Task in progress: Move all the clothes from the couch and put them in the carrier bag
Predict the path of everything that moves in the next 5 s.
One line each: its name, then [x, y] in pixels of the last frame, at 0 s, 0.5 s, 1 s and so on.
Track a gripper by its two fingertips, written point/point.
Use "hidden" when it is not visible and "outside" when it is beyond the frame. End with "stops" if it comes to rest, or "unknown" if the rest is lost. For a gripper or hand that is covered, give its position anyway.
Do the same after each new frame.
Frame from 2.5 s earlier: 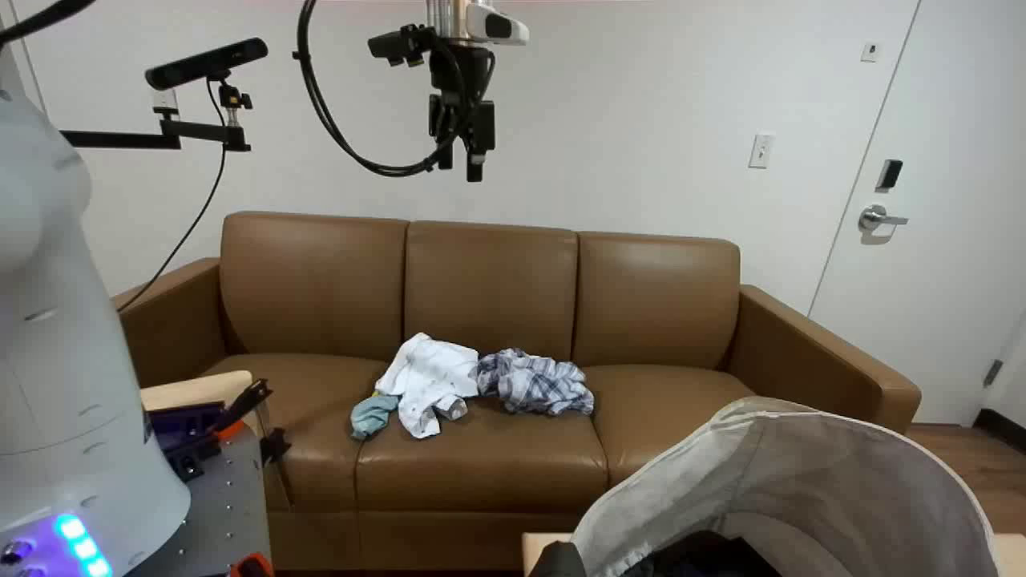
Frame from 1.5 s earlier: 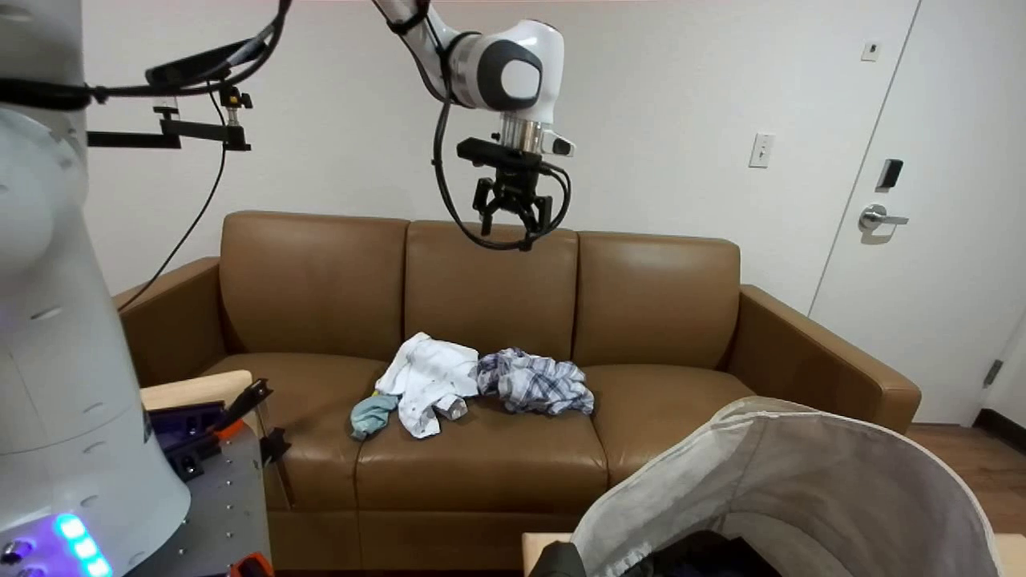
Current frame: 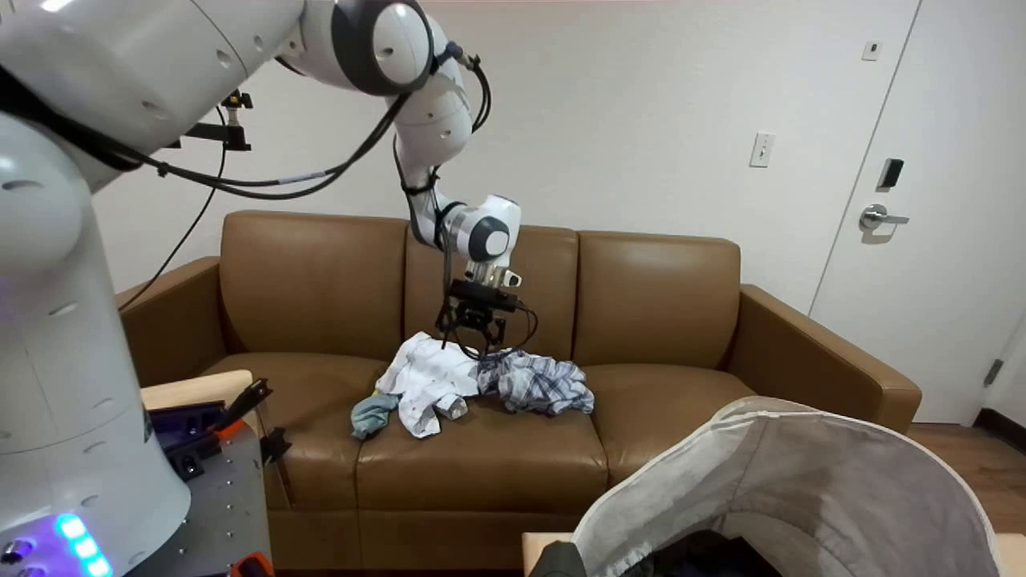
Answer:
gripper: [482, 358]/[445, 349] [488, 376]/[451, 376] [511, 360]/[479, 370] [515, 361]/[486, 373] [497, 383]/[474, 390] [489, 393]/[480, 395] [484, 399]/[481, 399] [523, 369]/[520, 369] [558, 304]/[554, 304] [539, 317]/[536, 317] [537, 325]/[520, 326]

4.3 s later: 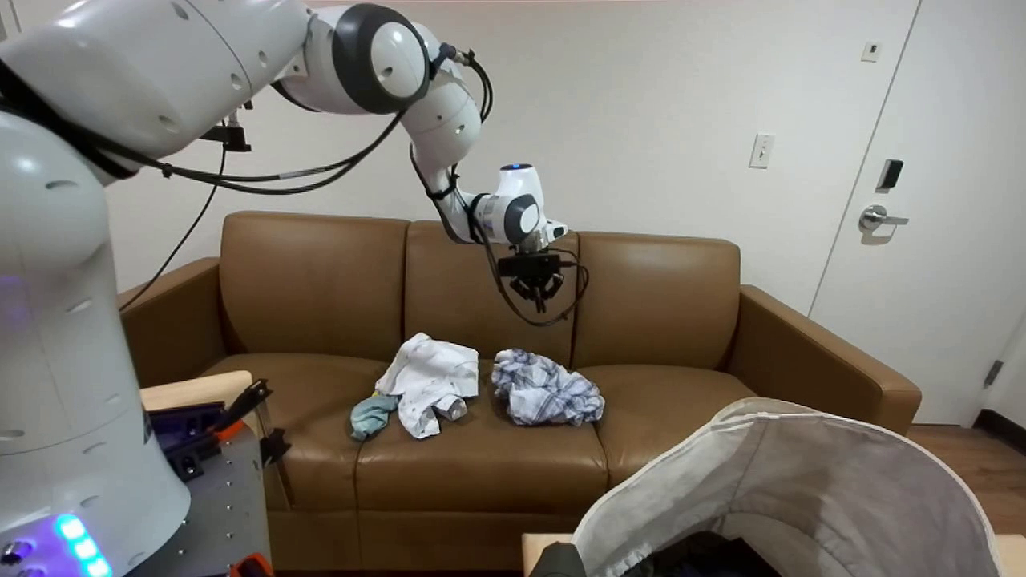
plaid garment: [545, 391] [545, 391] [545, 391] [545, 391] [546, 392] [549, 395] [552, 396] [553, 398] [557, 394] [563, 386] [584, 378]
gripper: [544, 311]/[540, 311] [535, 326]/[524, 326] [533, 340]/[506, 341] [537, 341]/[503, 342] [531, 382]/[498, 385] [525, 395]/[493, 402] [530, 410]/[508, 418] [535, 416]/[529, 419] [559, 407]/[557, 408] [575, 370]/[573, 371] [608, 343]/[606, 344]

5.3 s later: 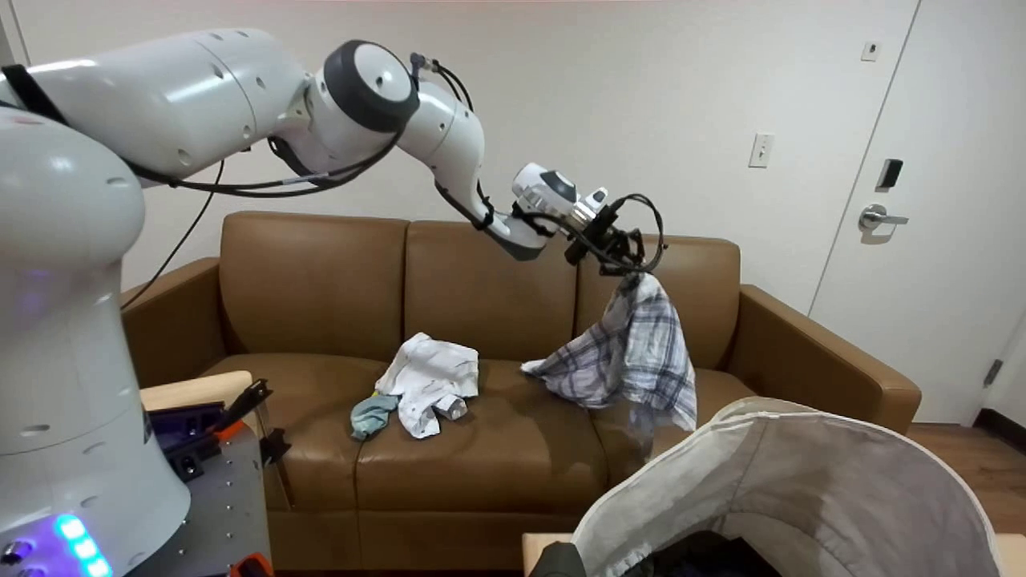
plaid garment: [632, 356] [662, 300] [636, 309] [644, 286] [651, 262] [649, 258] [631, 293] [640, 248] [674, 156] [645, 136] [677, 105]
gripper: [650, 276]/[648, 278] [668, 186]/[666, 189] [663, 195]/[662, 198] [704, 85]/[702, 88] [696, 92]/[694, 95] [679, 116]/[678, 119] [650, 133]/[648, 135] [664, 95]/[662, 97] outside outside outside

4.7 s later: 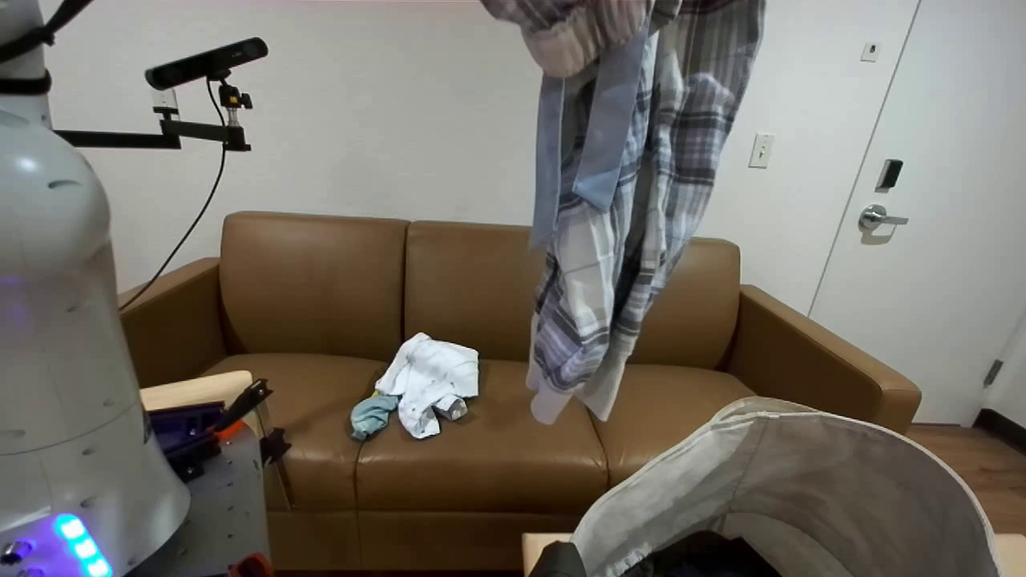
plaid garment: [628, 136] [702, 89] [674, 211] [714, 242] [682, 314] [620, 369] [635, 405] [651, 442] [691, 441] [738, 431] [729, 465]
gripper: outside outside outside outside [721, 56]/[724, 58] [650, 119]/[655, 120] [657, 193]/[661, 192] [656, 278]/[660, 276] [710, 247]/[712, 244] [774, 246]/[773, 243] [756, 290]/[756, 286]

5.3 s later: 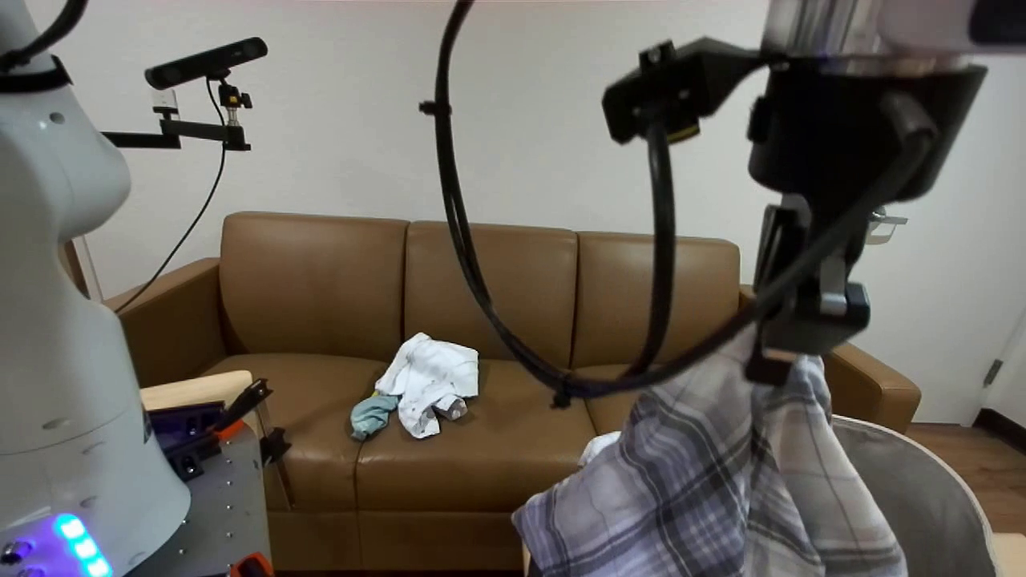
plaid garment: [717, 489] [691, 514] [693, 529] [697, 544] [689, 555] stops
gripper: [765, 383]/[764, 378] [829, 527]/[827, 521] [806, 494]/[804, 488] [743, 480]/[742, 476] [732, 544]/[722, 517] [788, 436]/[751, 380] [720, 251]/[675, 215] [632, 282]/[600, 247] [639, 287]/[603, 254] [585, 300]/[549, 278] [560, 328]/[522, 314]

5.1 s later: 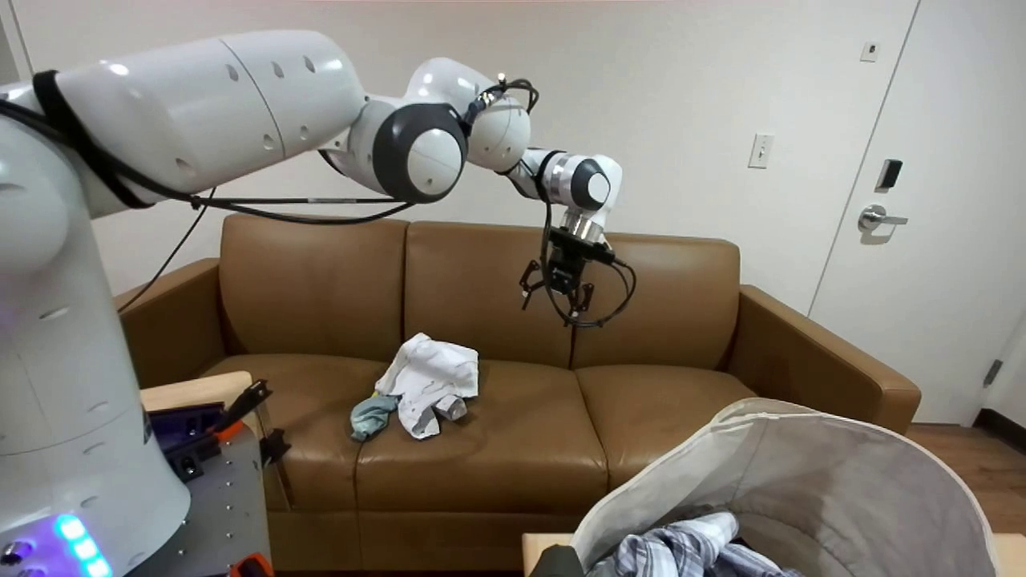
gripper: [564, 326]/[526, 311] [576, 327]/[539, 316] [525, 330]/[493, 331] [483, 320]/[454, 324] [473, 333]/[444, 335] [457, 360]/[428, 366] [463, 365]/[435, 376] [471, 375]/[444, 386] [467, 387]/[454, 392] [470, 390]/[469, 390] [470, 389]/[468, 390]

